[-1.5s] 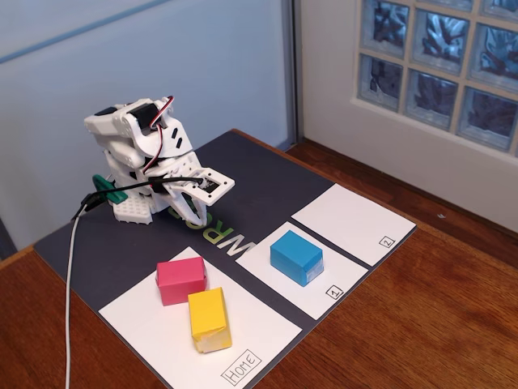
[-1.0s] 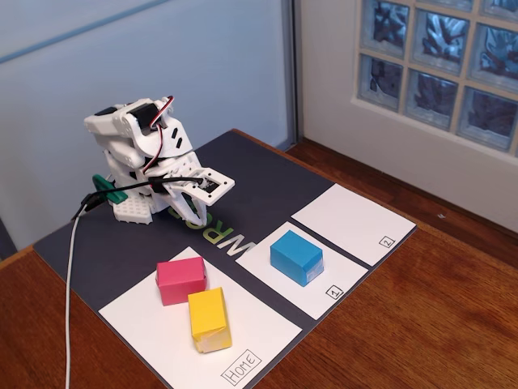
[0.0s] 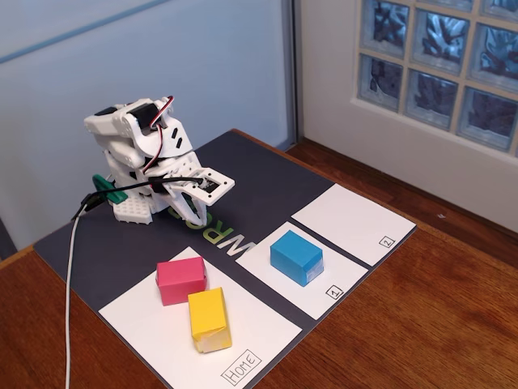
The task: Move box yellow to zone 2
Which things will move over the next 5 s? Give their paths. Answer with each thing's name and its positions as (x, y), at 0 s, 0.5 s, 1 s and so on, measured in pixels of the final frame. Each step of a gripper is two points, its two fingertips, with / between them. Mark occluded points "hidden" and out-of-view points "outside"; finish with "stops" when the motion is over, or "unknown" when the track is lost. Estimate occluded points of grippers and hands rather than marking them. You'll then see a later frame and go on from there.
gripper: (192, 227)/(192, 227) (192, 227)/(192, 227) (192, 227)/(192, 227) (193, 227)/(193, 227) (198, 228)/(198, 228) (207, 212)/(207, 212) (213, 220)/(213, 220) (208, 245)/(208, 245) (218, 257)/(218, 257) (213, 285)/(213, 285) (214, 292)/(168, 301)

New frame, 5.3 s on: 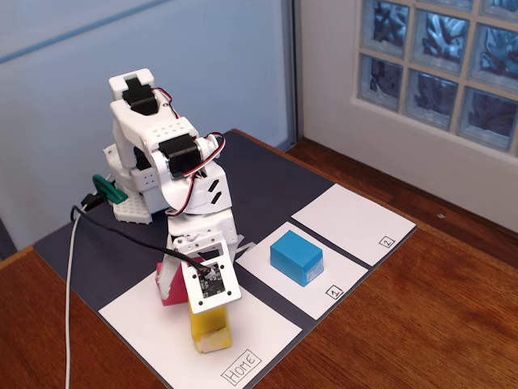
yellow box: (210, 320) (210, 320) (208, 314) (207, 309) (216, 255) (238, 191) (255, 150) (278, 153) (305, 170) (320, 186) (332, 200)
gripper: (223, 290)/(171, 301) (232, 307)/(182, 319) (229, 318)/(188, 328) (221, 309)/(194, 316) (218, 265)/(189, 275) (254, 185)/(230, 199) (260, 138)/(246, 153) (285, 151)/(273, 167) (311, 167)/(299, 183) (324, 187)/(313, 203) (340, 193)/(329, 210)

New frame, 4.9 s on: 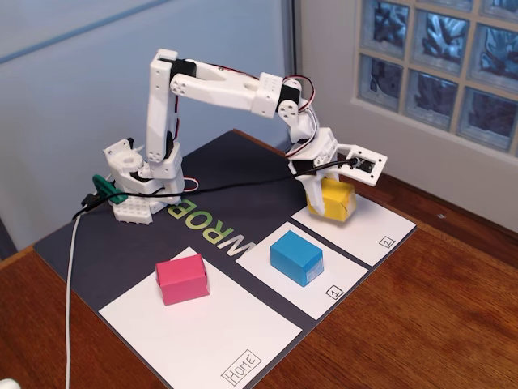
gripper: (338, 194)/(326, 210) (338, 201)/(326, 217) (338, 204)/(326, 220) (340, 204)/(325, 224) (345, 203)/(329, 228) (351, 191)/(335, 216) (354, 173)/(340, 195) (326, 176)/(324, 179) (295, 179)/(295, 179) (249, 193)/(249, 193) (199, 204)/(199, 204)

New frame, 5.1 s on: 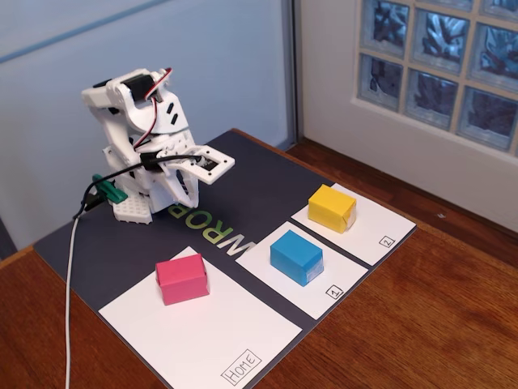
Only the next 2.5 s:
gripper: (194, 208)/(194, 208) (197, 221)/(197, 221) (201, 230)/(201, 230) (197, 229)/(197, 229) stops

